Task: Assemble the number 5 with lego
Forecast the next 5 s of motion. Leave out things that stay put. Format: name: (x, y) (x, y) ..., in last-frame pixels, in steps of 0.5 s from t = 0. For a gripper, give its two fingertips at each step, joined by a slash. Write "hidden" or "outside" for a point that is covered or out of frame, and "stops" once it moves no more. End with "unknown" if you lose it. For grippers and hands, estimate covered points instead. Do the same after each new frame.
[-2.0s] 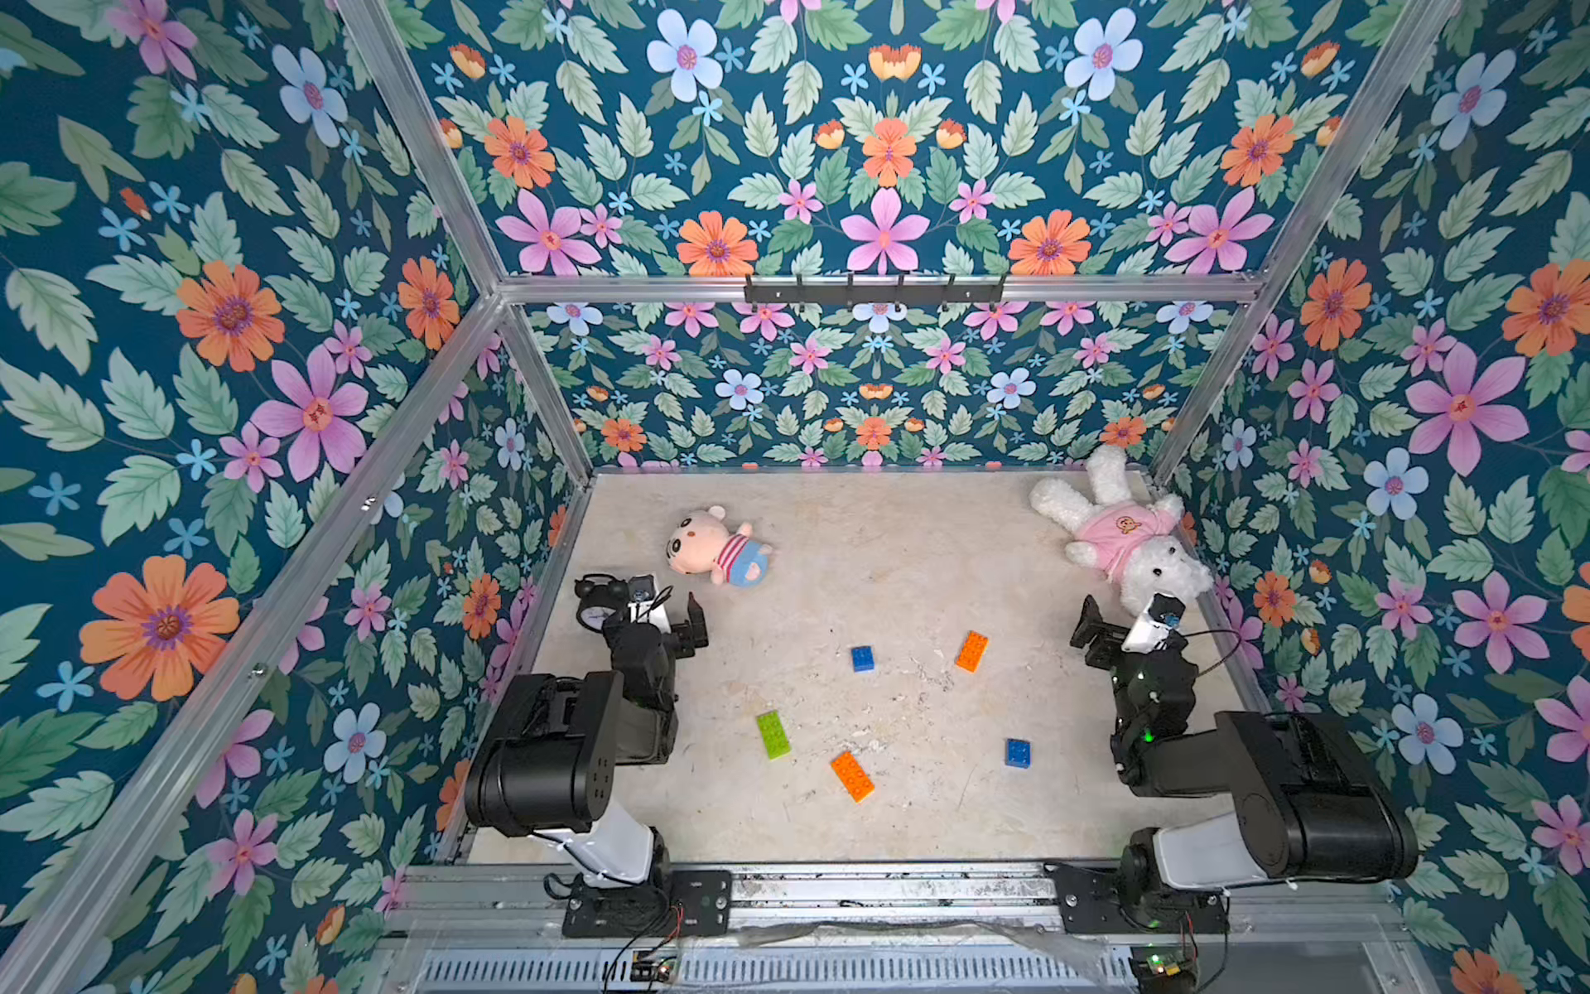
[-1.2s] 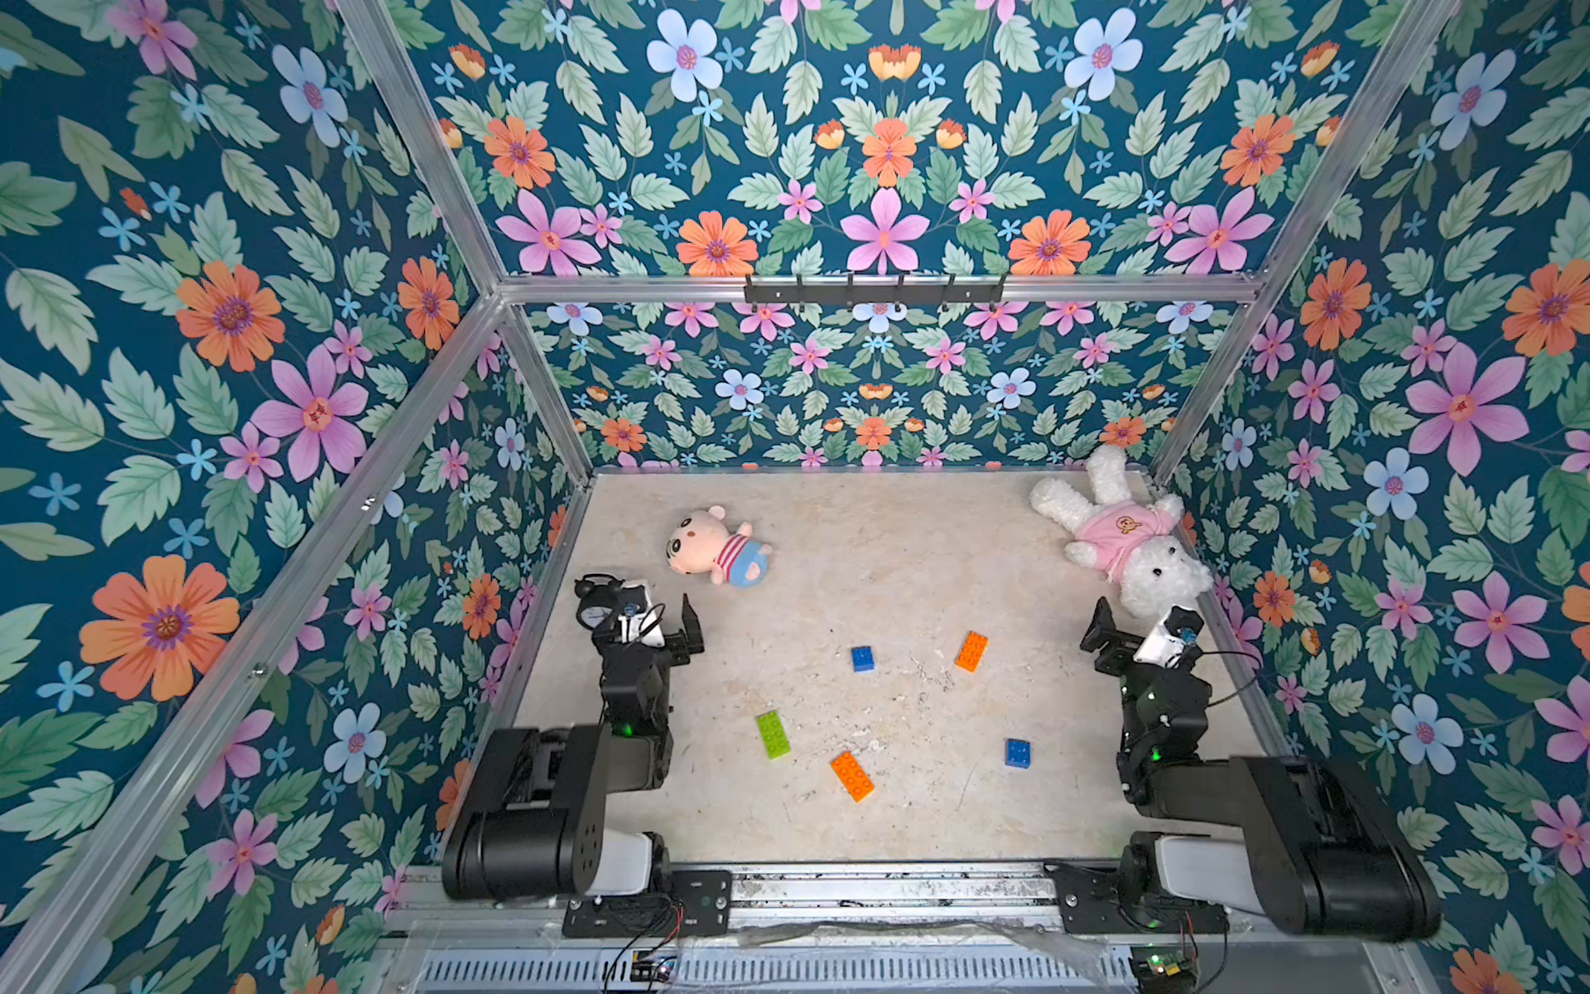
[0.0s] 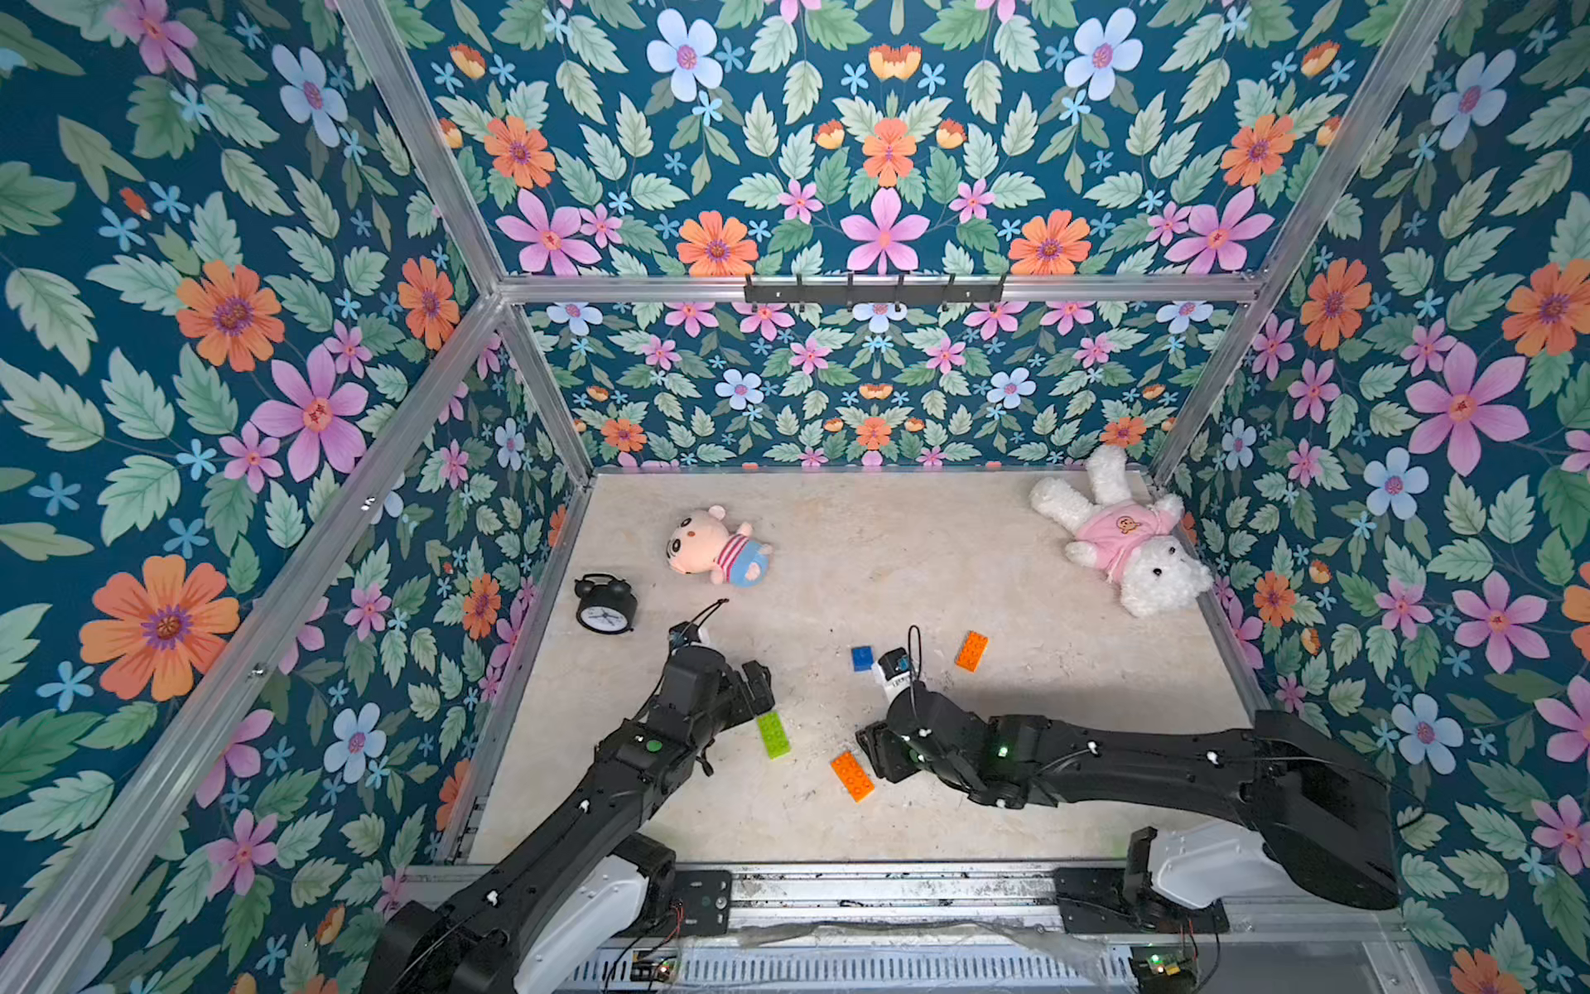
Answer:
long orange lego brick: (852, 775) hidden hidden (868, 762) (876, 748) stops
left gripper: (768, 671)/(760, 708) (758, 671)/(758, 711) (760, 676)/(759, 717) (766, 681)/(765, 722) (774, 687)/(771, 727) (784, 686)/(778, 724) (804, 682)/(795, 719) (839, 689)/(830, 729) (873, 697)/(865, 739) stops
right gripper: (860, 736)/(882, 778) (837, 765)/(862, 803) (844, 777)/(871, 816) (865, 759)/(881, 791) (877, 740)/(880, 763) (879, 714)/(877, 734) (908, 654)/(939, 697) (953, 691)/(973, 727) (997, 728)/(1007, 757) (1001, 739)/(1009, 766) (991, 731)/(997, 758)

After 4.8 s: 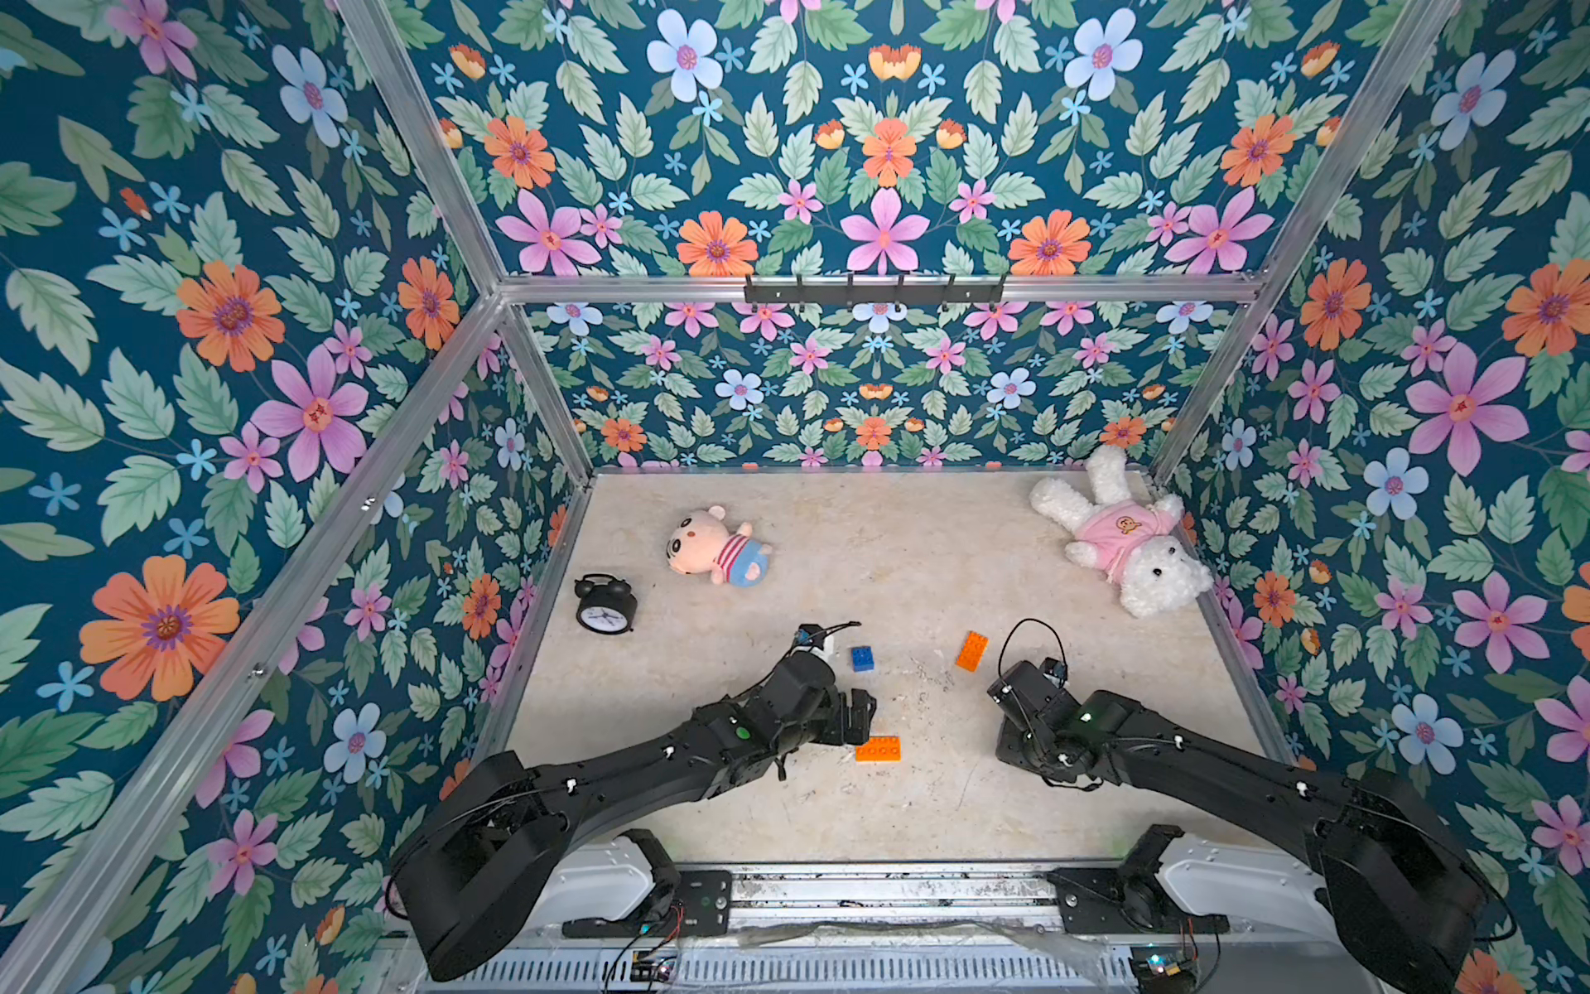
left gripper: (874, 698)/(864, 741) (864, 696)/(855, 738) (837, 699)/(832, 743) (832, 702)/(829, 747) (830, 703)/(827, 748) (821, 698)/(822, 743) (813, 693)/(817, 738) (805, 688)/(812, 734) stops
right gripper: (1001, 736)/(1009, 763) (969, 721)/(974, 748) (879, 721)/(887, 746) (876, 730)/(883, 755) (872, 731)/(880, 756) (865, 725)/(873, 750) (862, 717)/(871, 744) (874, 715)/(882, 741) (876, 716)/(885, 743) (870, 720)/(880, 747) (868, 707)/(879, 732)

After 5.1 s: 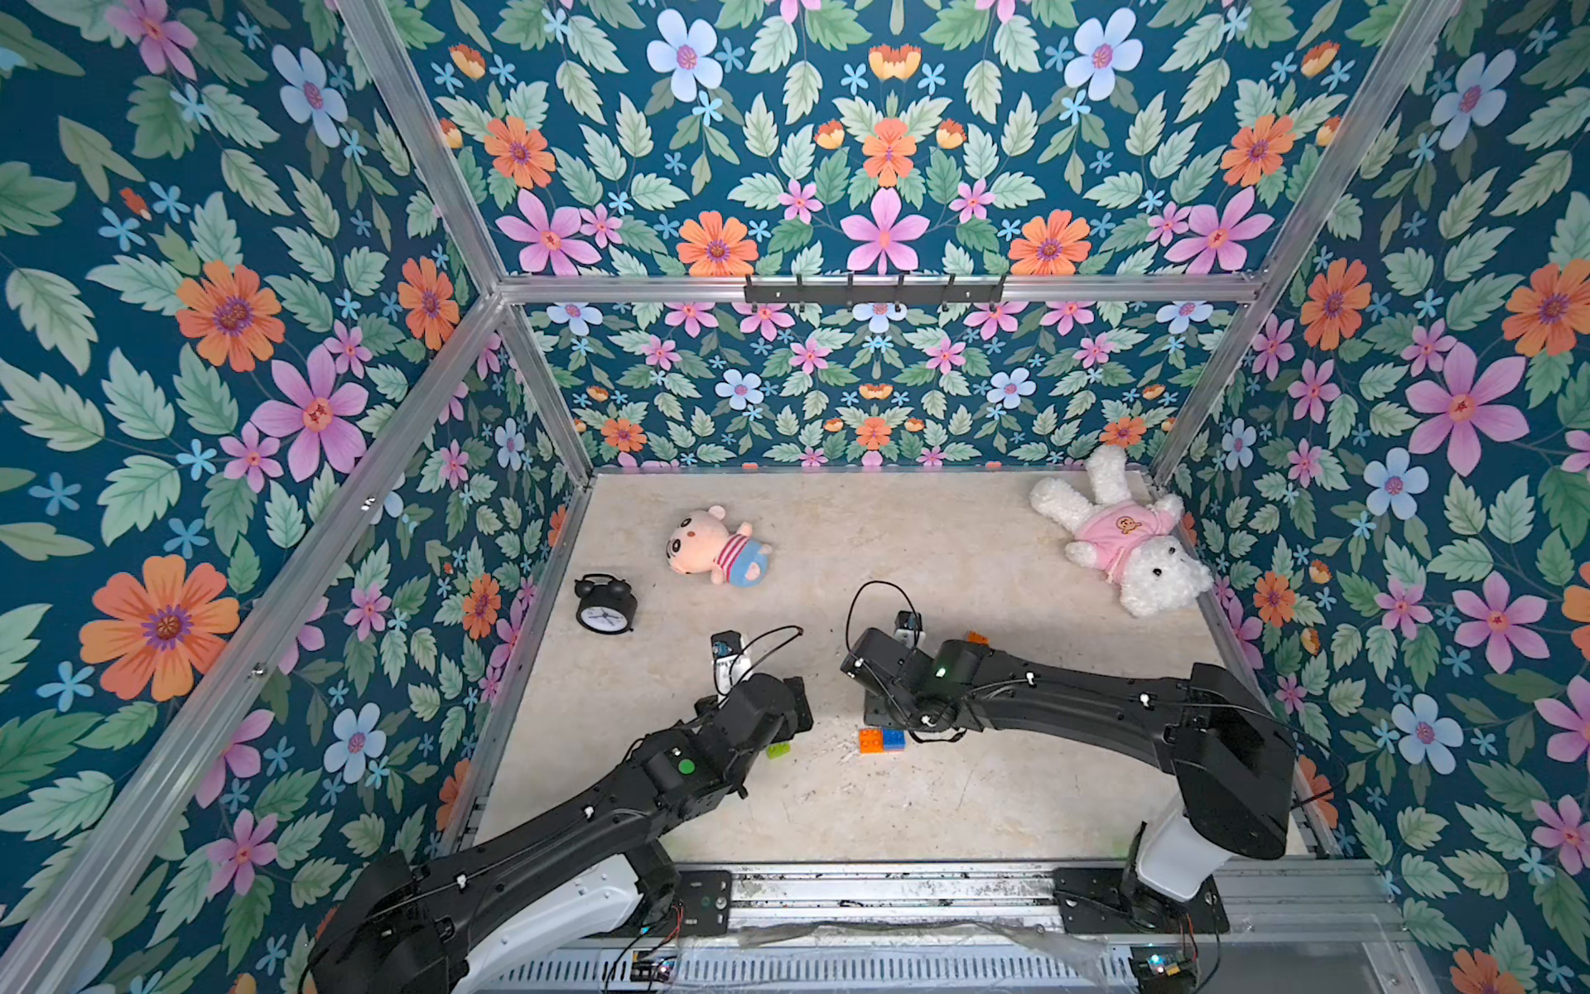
long green lego brick: (773, 733) (773, 733) (773, 733) hidden hidden hidden (842, 692) (891, 720) (887, 716) (884, 726) (878, 730)
left gripper: (798, 681)/(810, 728) (703, 656)/(723, 688) (682, 667)/(704, 699) (666, 676)/(688, 708) (666, 676)/(688, 708) (683, 668)/(705, 698) (739, 662)/(743, 698) (790, 682)/(772, 717) (819, 698)/(798, 730) stops
right gripper: (867, 703)/(879, 728) (778, 708)/(792, 743) (757, 721)/(772, 753) (750, 731)/(765, 760) (753, 736)/(768, 765) (760, 731)/(778, 758) (842, 694)/(856, 726) (899, 715)/(894, 735) (892, 709)/(887, 729) (889, 716)/(884, 738) (883, 720)/(878, 740)

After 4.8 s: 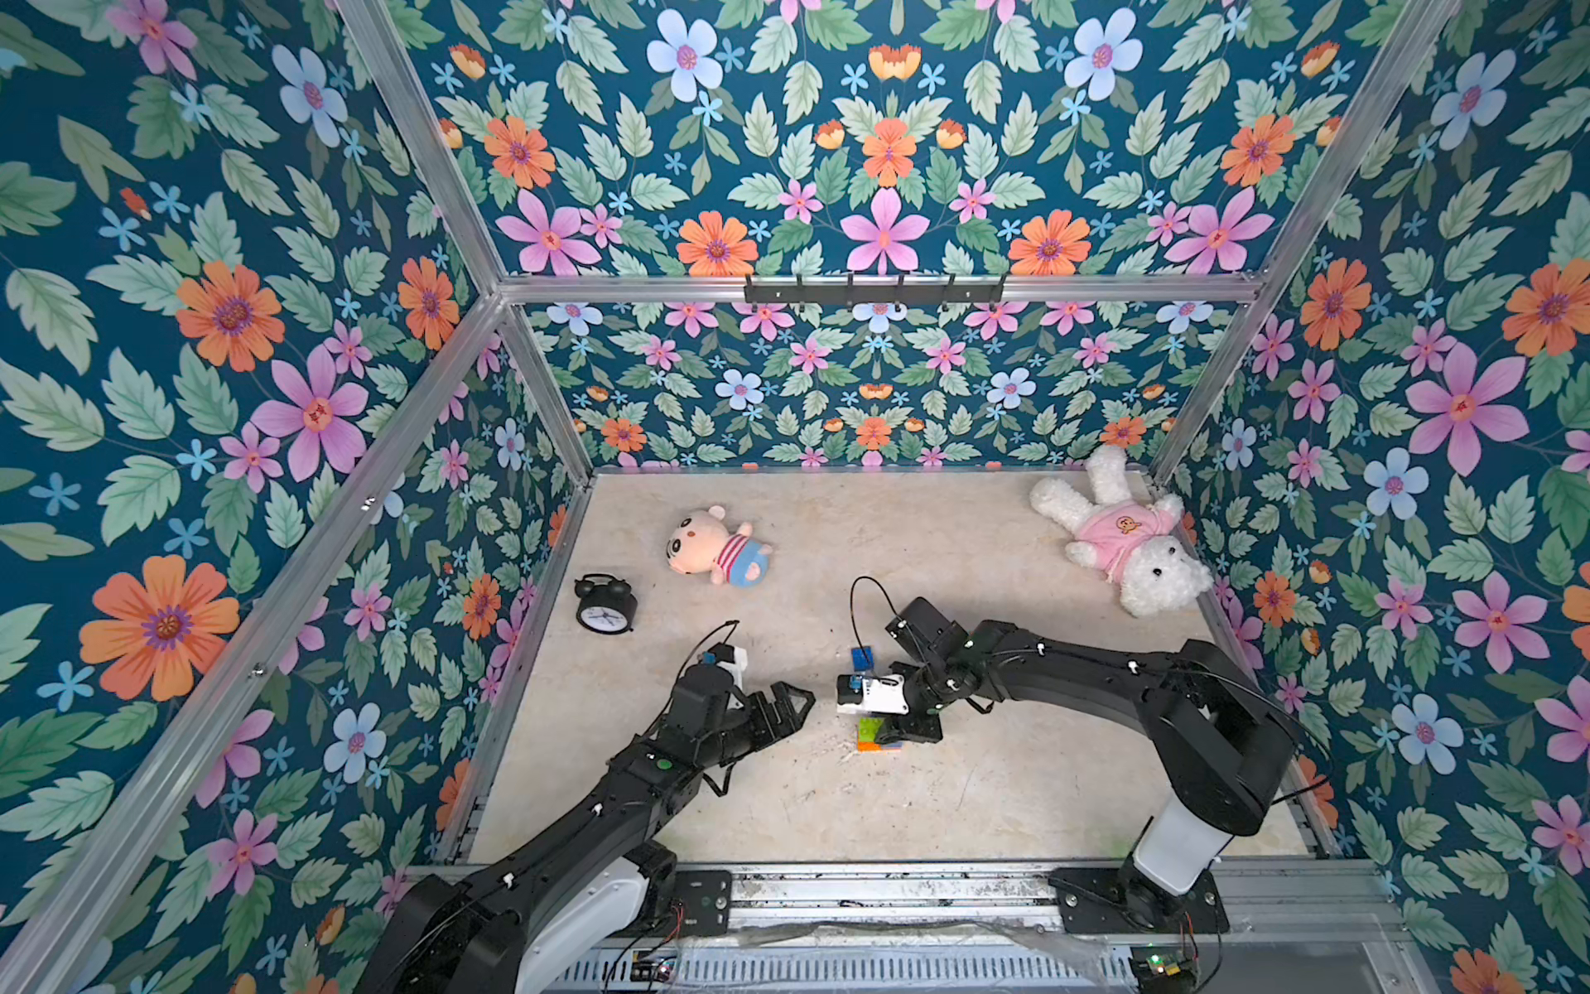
left gripper: (812, 693)/(798, 728) (810, 692)/(796, 727) (807, 690)/(795, 725) (826, 689)/(813, 723) (858, 698)/(843, 729) (868, 702)/(856, 733) (861, 695)/(851, 728) (830, 671)/(828, 711) (797, 671)/(804, 713) (780, 676)/(790, 718) (780, 680)/(790, 721)
right gripper: (885, 721)/(879, 741) (881, 718)/(876, 739) (878, 715)/(873, 738) (887, 695)/(897, 723) (892, 683)/(913, 714) (892, 698)/(906, 724) (885, 696)/(899, 720) (873, 654)/(884, 681) (852, 634)/(861, 665) (830, 629)/(840, 662) (830, 636)/(841, 667)

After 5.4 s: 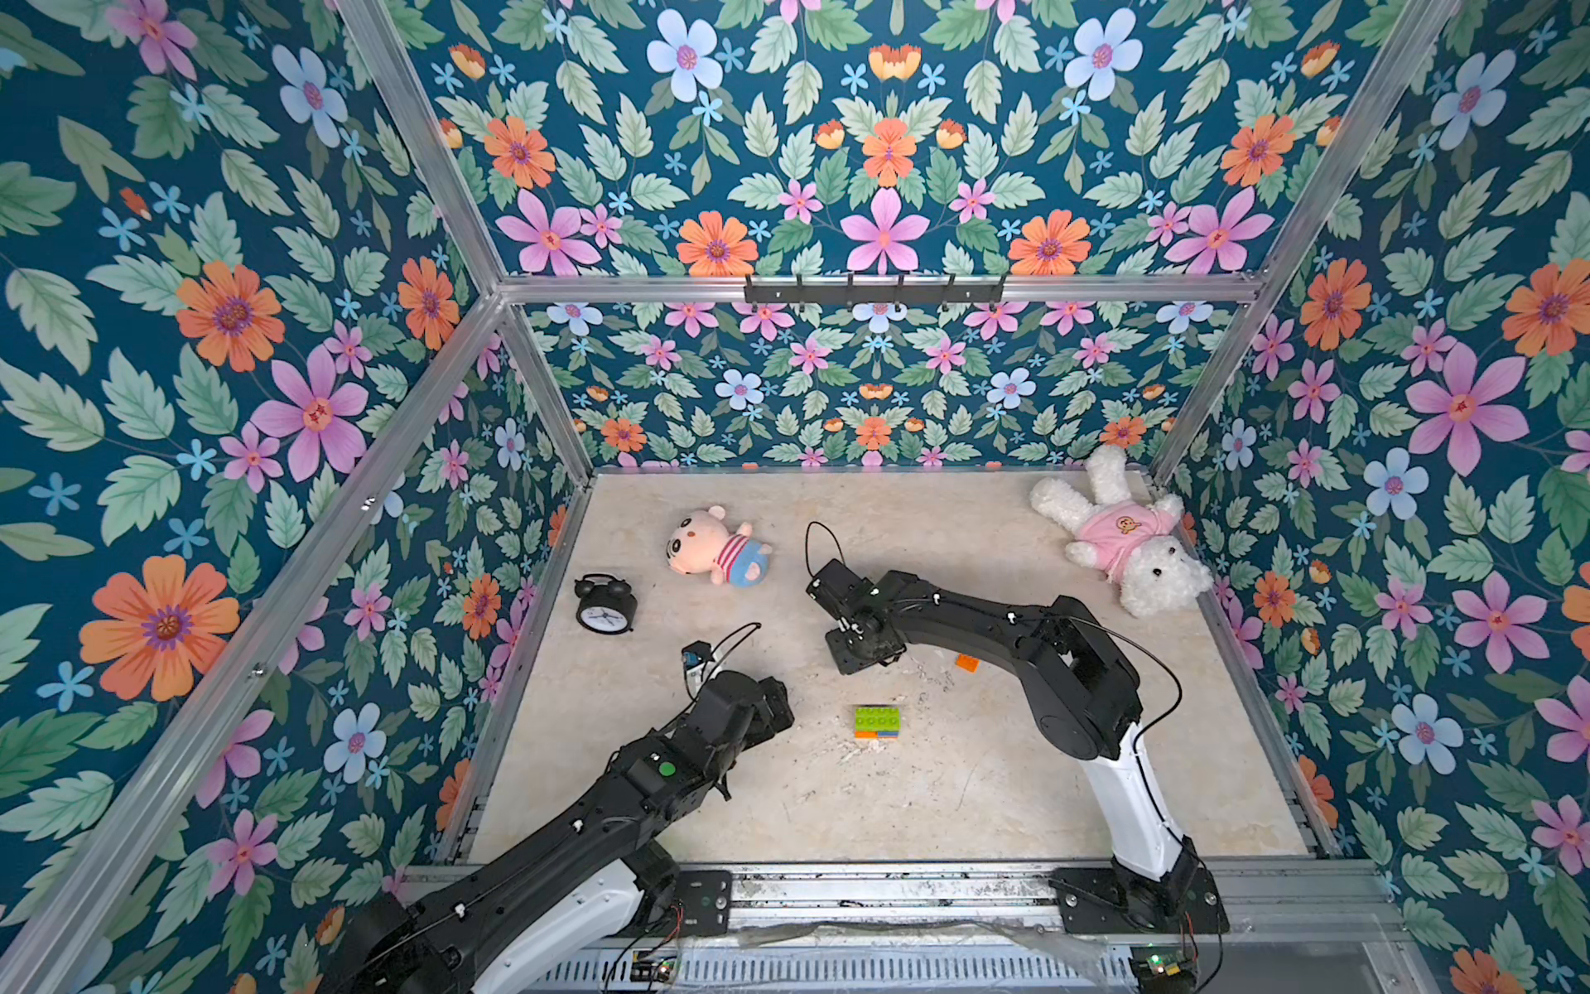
left gripper: (780, 683)/(790, 723) (815, 688)/(805, 726) (827, 676)/(807, 708) (826, 682)/(805, 711) (821, 683)/(801, 711) (821, 682)/(802, 709) (825, 678)/(807, 705) (864, 671)/(840, 693) (879, 684)/(855, 706) stops
right gripper: (832, 641)/(845, 671) (864, 654)/(885, 686) (877, 691)/(872, 711) (870, 699)/(866, 719) (868, 702)/(863, 722) (869, 700)/(864, 720) (869, 692)/(866, 712) (902, 671)/(929, 701) (907, 698)/(929, 721) (894, 706)/(913, 722) (891, 706)/(909, 721)

